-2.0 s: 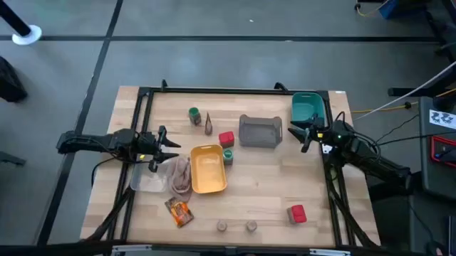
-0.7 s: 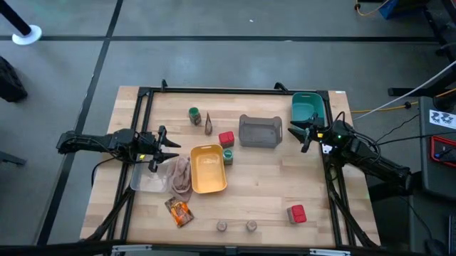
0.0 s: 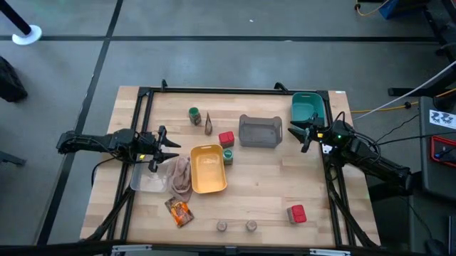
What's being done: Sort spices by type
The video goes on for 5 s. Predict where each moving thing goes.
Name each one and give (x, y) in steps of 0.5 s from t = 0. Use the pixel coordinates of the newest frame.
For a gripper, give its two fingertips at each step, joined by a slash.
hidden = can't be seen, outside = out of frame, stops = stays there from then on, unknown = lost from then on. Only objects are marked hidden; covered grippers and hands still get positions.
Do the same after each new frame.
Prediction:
robot's right gripper: (288, 129)/(290, 123) (288, 129)/(290, 123) (290, 134)/(290, 126) (290, 130)/(291, 123) (298, 127)/(299, 115) (297, 133)/(295, 127) (290, 150)/(296, 152) (291, 181)/(302, 180) (289, 210)/(302, 209) (289, 215)/(302, 214) (291, 209)/(304, 208)

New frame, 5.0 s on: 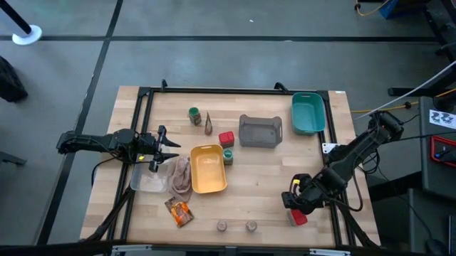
red-lidded spice container: (297, 217) (296, 217) (296, 217) (296, 216) (296, 216) hidden hidden (274, 149) (289, 122) (300, 103) (302, 109)
robot's right gripper: (291, 209)/(304, 208) (290, 217)/(304, 214) (285, 213)/(298, 210) (288, 218)/(301, 213) (289, 217)/(299, 213) (273, 198)/(282, 194) (261, 174)/(270, 169) (266, 147)/(275, 141) (282, 119)/(291, 114) (297, 97)/(307, 93) (299, 108)/(309, 105)

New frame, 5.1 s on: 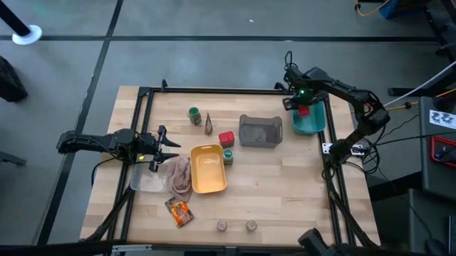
robot's left gripper: (181, 148)/(179, 155) (181, 148)/(179, 155) (181, 148)/(179, 155) (181, 148)/(179, 155) (181, 144)/(180, 151) (175, 120)/(178, 125) (183, 112)/(187, 117) (185, 110)/(192, 117) (190, 114)/(196, 122) (190, 110)/(195, 117) (192, 108)/(197, 116)
robot's right gripper: (297, 109)/(307, 106) (295, 109)/(305, 107) (297, 108)/(307, 105) (298, 105)/(308, 102) (277, 108)/(286, 102) (259, 112)/(267, 105) (253, 114)/(260, 107) (251, 118)/(258, 110) stops

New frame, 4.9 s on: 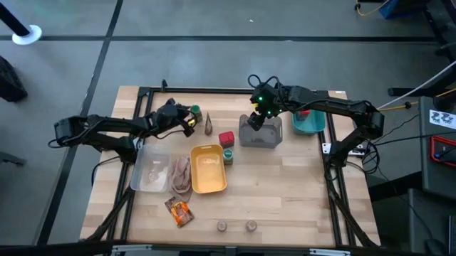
green-lidded spice jar: (196, 114) (196, 113) (196, 112) (197, 111) (197, 109) (197, 110) (197, 128) (199, 150) (201, 154) (203, 157) (203, 158)
robot's left gripper: (191, 108)/(197, 116) (191, 105)/(197, 113) (192, 105)/(197, 113) (195, 105)/(200, 113) (195, 106)/(199, 112) (194, 101)/(198, 107) (196, 123)/(197, 130) (197, 151)/(195, 159) (201, 153)/(200, 161) stops

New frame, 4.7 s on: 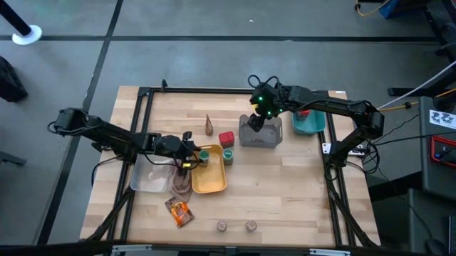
green-lidded spice jar: (228, 157) (228, 157) (228, 157) (228, 157) (228, 157) (228, 157) (228, 155) (227, 155) (225, 160) (222, 165) (219, 169)
robot's right gripper: (250, 121)/(257, 113) (245, 132)/(249, 123) (234, 153)/(237, 142) (231, 157)/(233, 145) (225, 159)/(227, 147) (225, 160)/(227, 148) (224, 160)/(226, 149) (225, 157)/(227, 147) (221, 161)/(221, 151) (217, 170)/(217, 161) (217, 172)/(217, 162)

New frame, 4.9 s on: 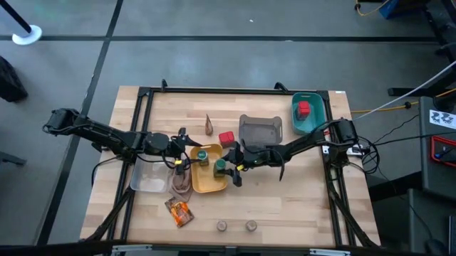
robot's left gripper: (202, 147)/(202, 160) (202, 147)/(202, 160) (202, 147)/(202, 160) (201, 134)/(204, 146) (201, 123)/(207, 130) (205, 118)/(213, 123) (203, 120)/(211, 124) (206, 122)/(208, 123) (199, 117)/(199, 117) (197, 119)/(201, 123) (201, 122)/(207, 129)

